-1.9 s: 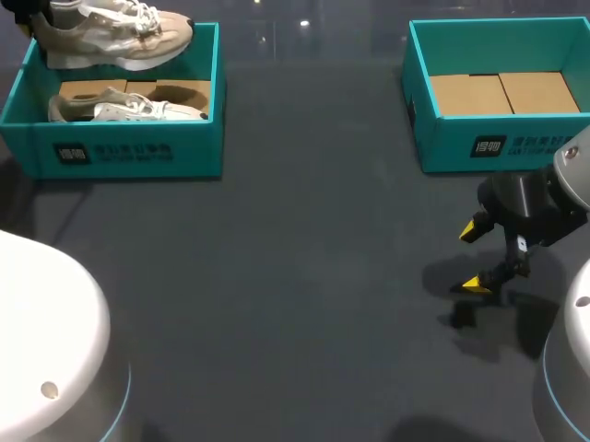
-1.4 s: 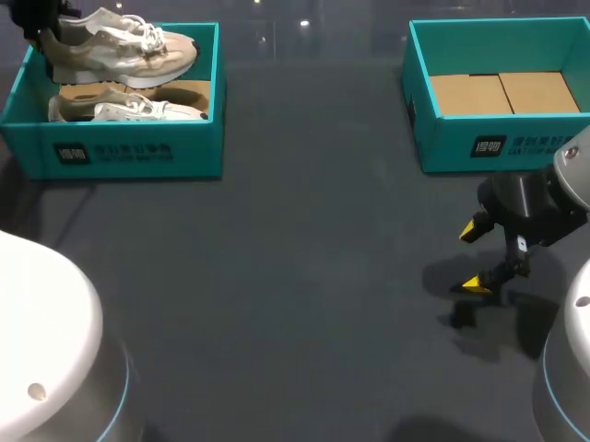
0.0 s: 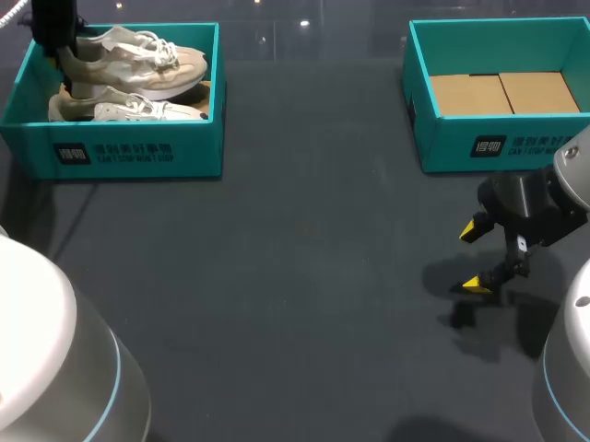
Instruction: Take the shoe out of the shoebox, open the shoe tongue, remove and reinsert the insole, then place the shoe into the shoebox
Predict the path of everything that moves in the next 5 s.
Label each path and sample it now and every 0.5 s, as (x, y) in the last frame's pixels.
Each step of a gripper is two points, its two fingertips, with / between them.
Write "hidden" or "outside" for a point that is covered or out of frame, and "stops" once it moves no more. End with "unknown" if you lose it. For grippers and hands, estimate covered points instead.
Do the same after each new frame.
beige sneaker: (132, 67) (138, 74) (140, 77) stops
robot's left gripper: (66, 67)/(58, 66) (75, 73)/(67, 72) (77, 78)/(70, 77) (80, 82)/(70, 81) (89, 83)/(63, 81) (93, 61)/(51, 58) (82, 51)/(37, 50) (68, 69)/(21, 69) (69, 82)/(23, 82) (72, 100)/(30, 101) (75, 114)/(38, 113)

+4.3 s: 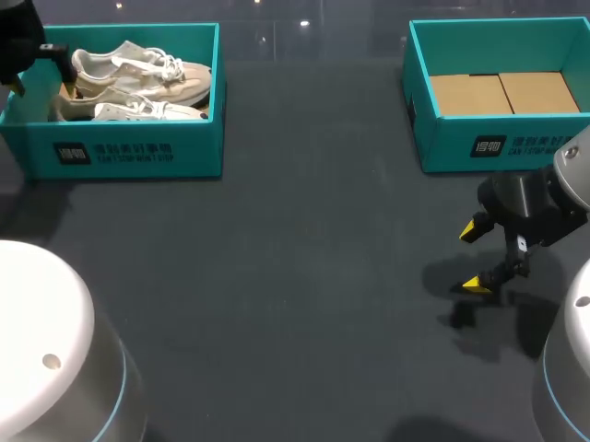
white sneaker with black logo: (126, 119) (126, 119) (126, 119) (126, 119) (126, 119) (124, 115) (115, 97) (105, 79) (99, 65) (96, 58) (116, 79)
robot's left gripper: (69, 94)/(24, 95) (76, 108)/(35, 108) (74, 120)/(37, 119) (74, 129)/(40, 128) (71, 134)/(48, 133) (61, 136)/(51, 135) (53, 130)/(43, 130) (38, 102)/(29, 103) (19, 71)/(9, 72) (4, 60)/outside (19, 73)/(8, 74)

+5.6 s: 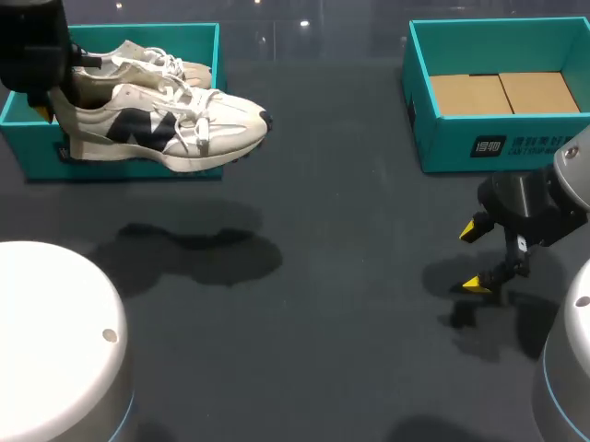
white sneaker with black logo: (159, 127) (180, 167) (243, 219) (258, 234) (293, 253) (325, 276) (337, 282) (342, 290) stops
robot's left gripper: (65, 120)/(53, 120) (83, 159)/(71, 158) (143, 214)/(132, 213) (160, 225)/(149, 224) (195, 249)/(185, 249) (233, 268)/(223, 268) (246, 275)/(236, 275) (255, 281)/(245, 281) (259, 285)/(250, 285) (270, 285)/(247, 285) (285, 267)/(231, 275)

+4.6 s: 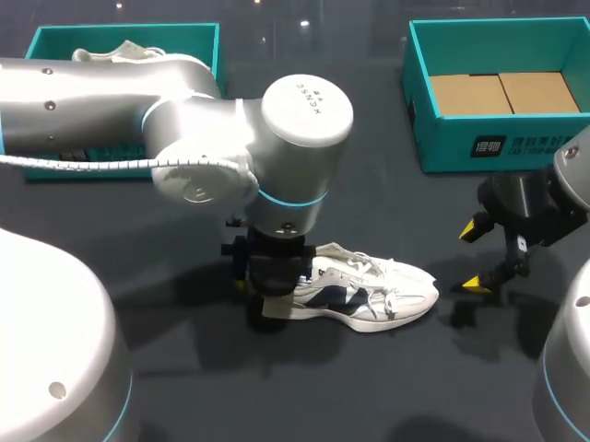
robot's left gripper: (275, 284)/(244, 284) (280, 261)/(226, 272) (251, 246)/(197, 265) (225, 235)/(184, 272) (216, 244)/(191, 290) (200, 244)/(179, 291) (197, 256)/(185, 303) (184, 265)/(179, 311) (187, 264)/(181, 308) (205, 261)/(199, 304) (226, 261)/(219, 302)

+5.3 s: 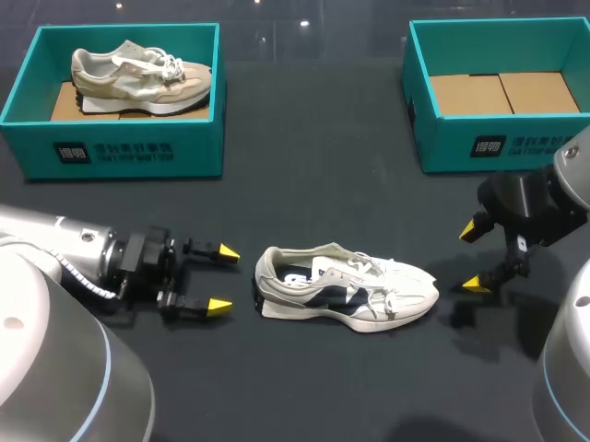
robot's left gripper: (237, 264)/(230, 305) (252, 264)/(245, 305) (267, 268)/(259, 309) (273, 265)/(267, 305) (280, 265)/(275, 306) (286, 265)/(282, 306) (293, 268)/(288, 309) (298, 270)/(293, 309) (296, 273)/(294, 312) stops

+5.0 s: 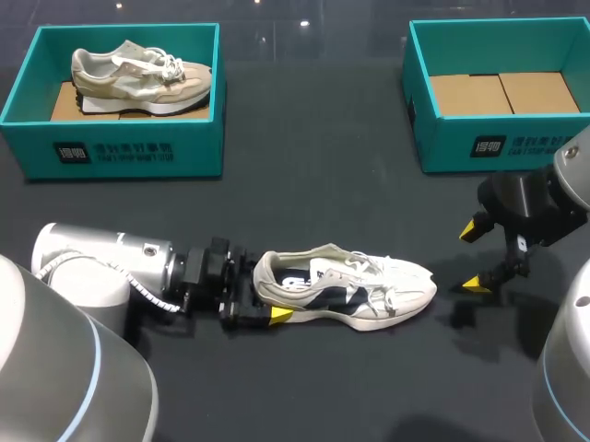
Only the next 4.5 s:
robot's right gripper: (467, 289)/(464, 246) (459, 283)/(461, 242) (404, 261)/(433, 230) (359, 265)/(410, 250) (334, 261)/(392, 262) (317, 264)/(374, 265) (304, 265)/(359, 263) (299, 272)/(350, 265) (309, 281)/(357, 268) (330, 287)/(374, 269)

